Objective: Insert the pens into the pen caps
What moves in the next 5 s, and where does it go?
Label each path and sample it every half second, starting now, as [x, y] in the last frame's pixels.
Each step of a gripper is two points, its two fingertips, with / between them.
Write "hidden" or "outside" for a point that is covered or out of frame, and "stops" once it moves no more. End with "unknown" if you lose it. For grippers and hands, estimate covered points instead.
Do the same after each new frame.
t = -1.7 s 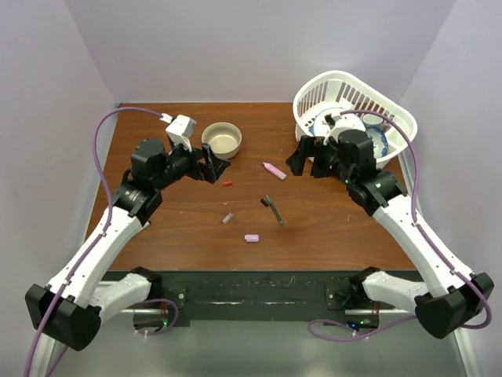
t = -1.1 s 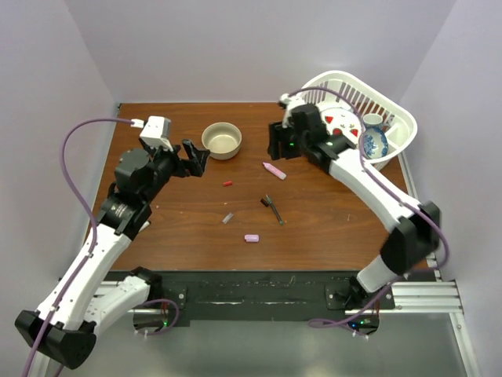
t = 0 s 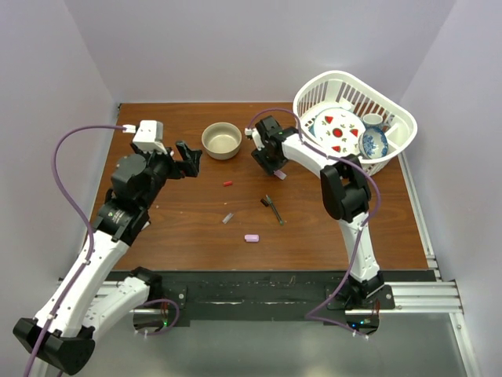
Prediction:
pink highlighter pen: [275, 170] [271, 174] [261, 177] [243, 178] [241, 178] [243, 181] [244, 182] [253, 178] [296, 161] [327, 159] [338, 161]
robot's left gripper: [171, 148]/[200, 150] [182, 158]/[206, 159] [211, 168]/[227, 165] [230, 164]/[240, 162] [243, 172]/[244, 171] [243, 171]/[243, 172] [243, 174]/[243, 174] [239, 162]/[244, 168] [247, 186]/[256, 202] [254, 215]/[256, 231] [256, 227]/[258, 244]
robot's right gripper: [270, 174]/[279, 166] [273, 175]/[276, 173] [258, 179]/[262, 177] [241, 182]/[246, 179] [235, 184]/[245, 178] [246, 187]/[253, 181] [239, 193]/[242, 190] [249, 187]/[250, 186] [291, 168]/[293, 167] [326, 164]/[328, 163] [329, 165]/[331, 165]

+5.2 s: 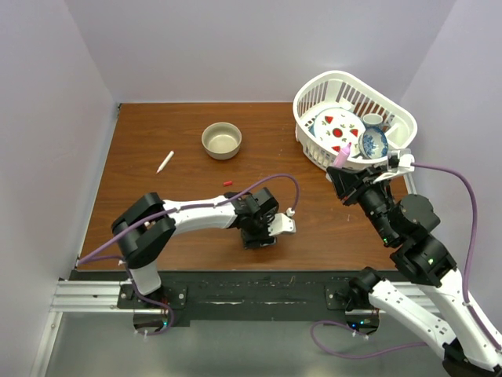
pink highlighter pen: [339, 162] [340, 163] [333, 164] [295, 176] [261, 187] [252, 182] [249, 180] [250, 177] [253, 171] [254, 178] [252, 189]
pink highlighter cap: hidden hidden hidden hidden [246, 151] [244, 152] [246, 155] [247, 159] [251, 154] [252, 161] [250, 171]
robot's left gripper: [255, 231]/[256, 247] [253, 232]/[254, 243] [252, 229]/[254, 234] [249, 162]/[255, 164] [242, 148]/[248, 147] [240, 151]/[246, 150] [243, 154]/[248, 153] [245, 159]/[251, 158] [230, 156]/[254, 161] [232, 143]/[250, 164] [246, 152]/[258, 171]
robot's right gripper: [330, 166]/[332, 166] [330, 167]/[333, 167] [324, 168]/[326, 168] [286, 181]/[288, 180] [255, 196]/[257, 195] [250, 191]/[251, 190] [247, 188]/[249, 187] [248, 185]/[250, 184] [252, 175]/[254, 173] [249, 191]/[250, 188] [248, 199]/[248, 196]

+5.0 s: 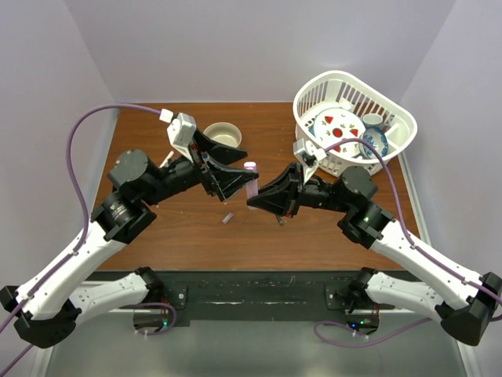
pink highlighter pen: [252, 189] [252, 194] [247, 194] [253, 184] [252, 197] [253, 209] [259, 216] stops
pink highlighter cap: [250, 171] [250, 175] [242, 176] [254, 166] [255, 181] [254, 195] [259, 202] stops
robot's left gripper: [247, 153]/[258, 171] [257, 171]/[258, 174] [251, 172]/[251, 175] [261, 149]/[264, 152] [259, 171]/[262, 172] [253, 190]/[256, 190] [239, 193]/[249, 190] [171, 164]/[179, 156] [160, 168]/[163, 159] [162, 166]/[163, 154] [162, 170]/[163, 159]
robot's right gripper: [248, 199]/[248, 197] [248, 202]/[249, 199] [244, 201]/[244, 199] [254, 204]/[258, 191] [268, 216]/[282, 198] [272, 209]/[288, 193] [275, 205]/[293, 190] [273, 205]/[291, 190] [271, 205]/[289, 190] [270, 204]/[288, 190] [268, 202]/[287, 189]

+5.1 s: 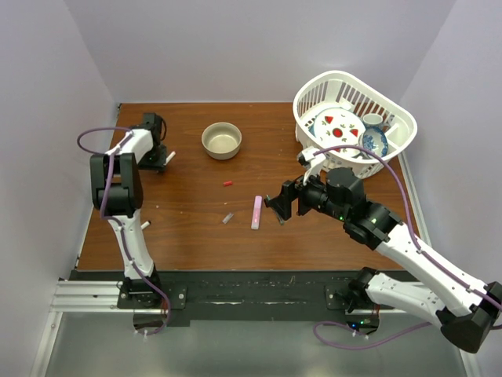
white marker with red tip: [166, 162] [173, 175] [187, 190] [207, 196] [217, 190] [220, 189] [231, 186] [271, 173] [303, 173] [313, 177] [313, 178]
robot's left gripper: [161, 171]/[162, 162] [161, 174]/[162, 172] [185, 189]/[186, 188] [203, 191]/[205, 190] [214, 182]/[216, 181] [217, 180]/[218, 179] [214, 179]/[226, 175] [211, 155]/[223, 159] [224, 158]/[234, 171] [228, 176]/[232, 185] [227, 180]/[230, 186]
robot's right gripper: [268, 201]/[287, 188] [268, 198]/[287, 186] [257, 203]/[274, 193] [239, 209]/[254, 202] [218, 202]/[229, 199] [215, 196]/[220, 195] [221, 198]/[222, 198] [267, 181]/[268, 181] [295, 179]/[296, 178] [306, 182]/[308, 182] [306, 184]/[308, 183]

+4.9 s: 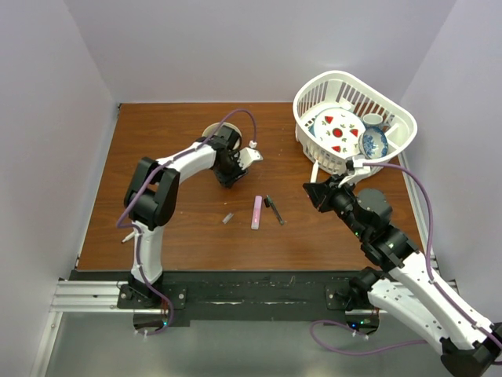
white marker with red tip: [313, 178] [315, 179] [311, 180] [270, 194] [255, 194] [248, 190] [246, 189] [246, 187] stops
robot's left gripper: [227, 179]/[230, 186] [228, 182]/[229, 184] [223, 193]/[224, 194] [237, 174]/[239, 175] [240, 162]/[241, 162] [239, 162]/[240, 162] [240, 166]/[241, 166] [241, 169]/[242, 169] [239, 170]/[246, 172] [233, 157]/[244, 162] [240, 158]/[249, 164]
robot's right gripper: [306, 183]/[308, 183] [308, 183]/[310, 183] [302, 186]/[304, 186] [265, 200]/[266, 200] [246, 201]/[247, 200] [242, 199]/[243, 199] [241, 199]/[242, 199] [241, 195]/[242, 194] [242, 189]/[243, 188] [243, 189]/[244, 188] [243, 193]/[244, 192]

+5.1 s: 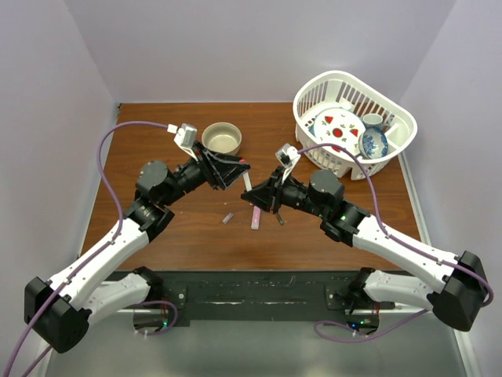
white marker with red tip: [249, 187] [248, 186] [246, 182] [243, 175] [237, 173] [234, 177] [232, 181] [231, 183] [234, 184] [243, 191] [253, 199]
small red pen cap: [243, 165] [243, 166] [241, 163] [235, 157] [229, 155] [225, 160] [223, 164] [223, 167] [226, 170] [238, 176] [251, 182]
robot's left gripper: [242, 158]/[249, 164] [246, 161]/[247, 161] [244, 160]/[244, 160] [239, 151]/[240, 152] [232, 153]/[233, 153] [227, 159]/[228, 159] [226, 163]/[227, 164] [228, 168]/[229, 168] [230, 172]/[231, 173] [232, 162]/[233, 162] [252, 177]/[254, 177]
robot's right gripper: [242, 194]/[243, 193] [242, 195]/[243, 193] [241, 188]/[242, 187] [240, 178]/[241, 176] [236, 177]/[237, 175] [231, 181]/[232, 180] [227, 187]/[228, 185] [228, 189]/[229, 187] [233, 189]/[234, 187] [235, 182]/[236, 180] [268, 207]/[279, 191]

